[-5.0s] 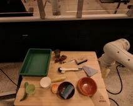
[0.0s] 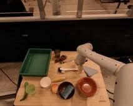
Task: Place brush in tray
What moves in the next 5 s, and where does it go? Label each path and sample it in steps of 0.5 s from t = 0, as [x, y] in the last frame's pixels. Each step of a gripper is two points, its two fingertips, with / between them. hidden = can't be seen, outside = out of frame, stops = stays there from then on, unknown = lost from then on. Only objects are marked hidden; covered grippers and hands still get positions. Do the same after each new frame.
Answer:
white dish brush: [68, 70] [67, 69] [67, 69] [66, 68] [65, 68] [64, 67] [63, 66] [62, 66] [62, 65] [60, 65] [56, 64]
robot's right gripper: [79, 74]/[75, 63] [79, 74]/[75, 64] [79, 74]/[75, 64] [78, 72]/[76, 66] [77, 69]/[77, 68] [78, 66]/[78, 66] [76, 63]/[75, 63] [73, 61]/[73, 61] [70, 59]/[69, 59] [65, 59]/[65, 58] [62, 58]/[61, 57]

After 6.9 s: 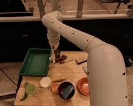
white dish brush: [53, 56] [50, 55] [46, 56] [43, 57] [42, 58] [40, 58] [39, 59] [38, 59] [38, 59] [39, 61] [38, 68]
robot's right gripper: [55, 51]/[54, 50] [52, 49]/[51, 49] [48, 50]/[47, 50] [45, 51]/[44, 51] [43, 53]/[42, 52] [41, 53]/[40, 53] [40, 53]/[39, 53] [40, 54]/[37, 54] [44, 55]/[33, 53] [45, 55]/[31, 53] [45, 55]/[30, 53]

